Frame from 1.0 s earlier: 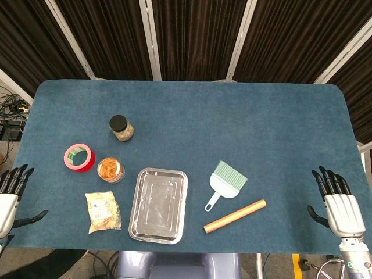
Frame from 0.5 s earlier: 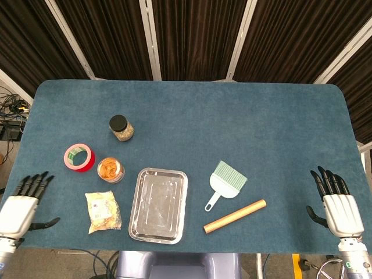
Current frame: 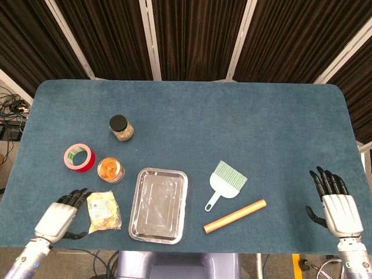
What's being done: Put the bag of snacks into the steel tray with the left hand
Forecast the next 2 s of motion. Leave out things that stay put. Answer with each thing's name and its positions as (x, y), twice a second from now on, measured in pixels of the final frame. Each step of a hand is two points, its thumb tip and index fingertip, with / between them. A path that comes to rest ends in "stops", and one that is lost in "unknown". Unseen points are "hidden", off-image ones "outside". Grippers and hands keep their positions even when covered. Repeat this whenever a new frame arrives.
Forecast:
clear bag of yellow snacks: (103, 212) (105, 213) (112, 212) (144, 203) (152, 204)
left robot hand: (86, 234)/(91, 192) (105, 227)/(108, 202) (113, 222)/(111, 198) (136, 209)/(142, 175) (116, 206)/(117, 166)

